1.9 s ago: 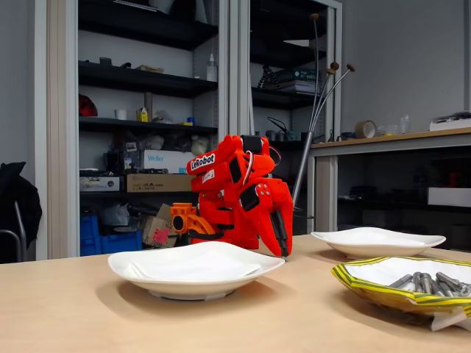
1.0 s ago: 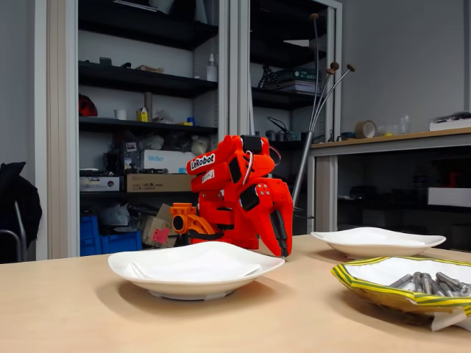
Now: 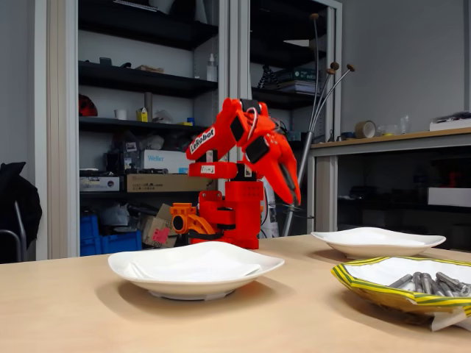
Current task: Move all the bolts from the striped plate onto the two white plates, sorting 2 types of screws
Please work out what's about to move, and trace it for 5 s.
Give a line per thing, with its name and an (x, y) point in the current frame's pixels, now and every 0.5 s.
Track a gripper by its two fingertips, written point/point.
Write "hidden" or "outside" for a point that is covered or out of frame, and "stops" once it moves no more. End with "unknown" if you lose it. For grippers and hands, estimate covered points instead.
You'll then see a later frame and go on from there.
short silver bolt: (446, 289) (446, 289) (446, 289) (446, 289) (447, 288) (456, 282) (457, 267) (440, 244) (431, 236) (423, 191) (384, 184)
long grey bolt: (450, 282) (450, 282) (450, 282) (451, 283) (453, 283) (457, 285) (452, 285) (437, 284) (431, 283) stops
grey socket-head bolt: (418, 284) (418, 284) (418, 284) (419, 284) (418, 285) (418, 284) (415, 283) (402, 282) (397, 281) stops
short silver bolt: (436, 288) (436, 288) (436, 288) (436, 288) (436, 288) (435, 288) (429, 287) (415, 285) (410, 284) stops
long grey bolt: (399, 283) (399, 283) (399, 283) (397, 283) (397, 283) (400, 284) (398, 283) (388, 280) (384, 279) stops
grey socket-head bolt: (464, 290) (464, 290) (464, 290) (464, 290) (464, 290) (465, 290) (461, 289) (449, 288) (444, 288) stops
gripper: (297, 211)/(297, 211) (347, 205)/(345, 204) (423, 234)/(415, 235) (427, 276)/(408, 280) (468, 285)/(446, 293) (466, 298)/(451, 303) (465, 305)/(463, 305) (434, 265)/(434, 265) (432, 248)/(431, 248) (428, 196)/(428, 196) (385, 182)/(385, 182)

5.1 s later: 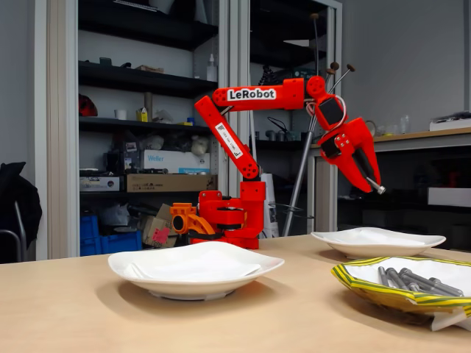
long grey bolt: (431, 283) (431, 283) (431, 283) (431, 283) (431, 285) (432, 284) (438, 282) (421, 254) (338, 219) (215, 239) (176, 275)
grey socket-head bolt: (444, 288) (444, 288) (444, 288) (444, 288) (442, 288) (441, 288) (445, 288) (436, 289) stops
gripper: (378, 189)/(377, 190) (384, 200)/(375, 206) (435, 206)/(424, 208) (450, 275)/(436, 280) (441, 284)/(429, 287) (435, 282)/(425, 286) (442, 289)/(439, 290) (406, 256)/(406, 256) (323, 209)/(323, 209) (213, 237)/(213, 237) (234, 252)/(215, 250)

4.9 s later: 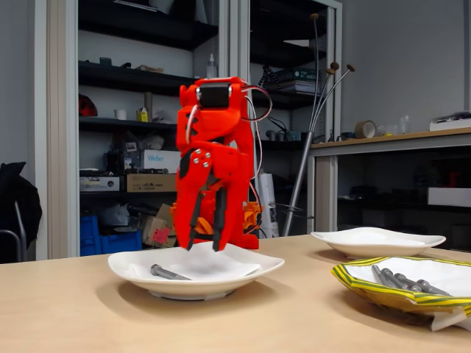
long grey bolt: (172, 275) (191, 274) (194, 274) (194, 274) (194, 274) (194, 274) (194, 274) (194, 274) (192, 274) (188, 274) (185, 274)
grey socket-head bolt: (395, 281) (395, 281) (399, 281) (408, 282) (418, 284) (425, 283) (404, 272) (350, 238) (292, 234) (239, 259) (207, 274)
short silver bolt: (411, 285) (411, 285) (414, 285) (422, 285) (431, 287) (437, 289) (434, 288) (427, 287) stops
long grey bolt: (383, 279) (383, 279) (388, 280) (398, 282) (409, 284) (420, 288) (421, 286) (414, 284) stops
long grey bolt: (419, 286) (419, 286) (421, 286) (430, 286) (440, 286) (447, 287) (442, 287) (434, 285) stops
grey socket-head bolt: (434, 289) (434, 289) (436, 289) (443, 288) (452, 287) (457, 286) (453, 287) (447, 288) stops
gripper: (218, 257)/(200, 255) (355, 243)/(334, 244) (408, 272)/(384, 277) (423, 285)/(404, 290) (421, 285)/(412, 287) (420, 303)/(410, 306) (403, 292)/(403, 292) (356, 237)/(356, 237) (245, 227)/(245, 227) (220, 253)/(209, 251) (354, 248)/(338, 247)

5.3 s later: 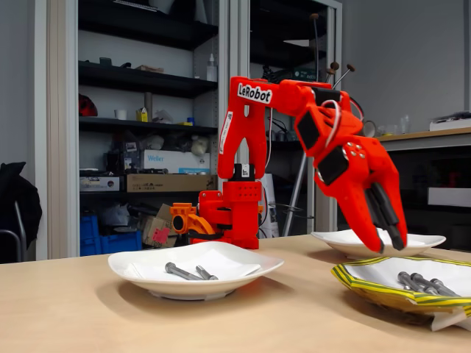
short silver bolt: (425, 287) (425, 287) (426, 289) (422, 289) (419, 287) (415, 286) (411, 286) (403, 286) (407, 260) (414, 227) (408, 212)
long grey bolt: (411, 284) (411, 284) (410, 285) (398, 284) (385, 280) (389, 281) (391, 282) stops
gripper: (400, 254)/(386, 255) (418, 288)/(403, 291) (438, 307)/(424, 311) (421, 300)/(417, 301) (401, 275)/(401, 275) (407, 278)/(400, 280) (420, 300)/(411, 302) (404, 309)/(398, 310) (400, 304)/(399, 304) (413, 240)/(412, 240) (407, 215)/(406, 215)

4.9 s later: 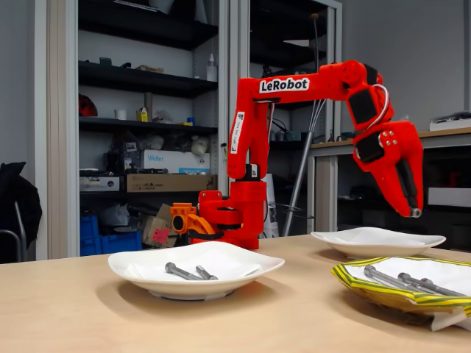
short silver bolt: (414, 212) (380, 211) (353, 243) stops
long grey bolt: (394, 282) (394, 282) (394, 282) (394, 282) (395, 282) (396, 282) (403, 283) (366, 247) (264, 223) (208, 240) (201, 267)
long grey bolt: (429, 286) (429, 286) (429, 286) (429, 286) (429, 286) (429, 286) (429, 285) (417, 285) (406, 284) stops
grey socket-head bolt: (437, 288) (437, 288) (437, 288) (437, 288) (437, 288) (437, 288) (435, 286) (428, 286) (419, 286) stops
gripper: (417, 216)/(416, 216) (382, 214)/(380, 215) (414, 210)/(409, 212) (412, 257)/(405, 259) (395, 277)/(388, 278) (393, 281)/(387, 282) (396, 295)/(395, 295) (372, 249)/(372, 249) (249, 211)/(248, 211) (200, 240)/(193, 240) (321, 233)/(307, 231)

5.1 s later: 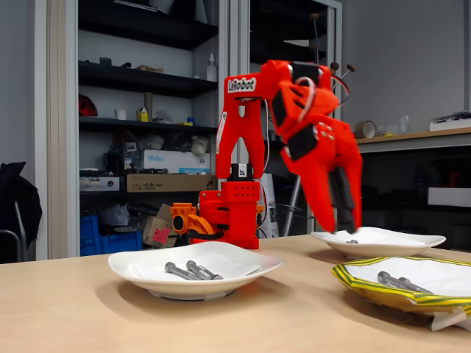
long grey bolt: (404, 284) (404, 285) (404, 285) (402, 284) (417, 281) (432, 285) (440, 289) (433, 290) (417, 290) (410, 286) (403, 282)
grey socket-head bolt: (416, 287) (416, 287) (416, 287) (408, 287) (410, 287) (413, 286) (404, 284) (401, 285) (399, 287) (404, 288) (409, 289)
gripper: (355, 238)/(342, 237) (412, 268)/(401, 269) (406, 297)/(398, 299) (397, 297)/(397, 297) (400, 282)/(400, 282) (420, 291)/(420, 291) (427, 298)/(426, 299) (425, 282)/(424, 282) (429, 290)/(429, 290) (433, 307)/(427, 308) (423, 304)/(423, 304)

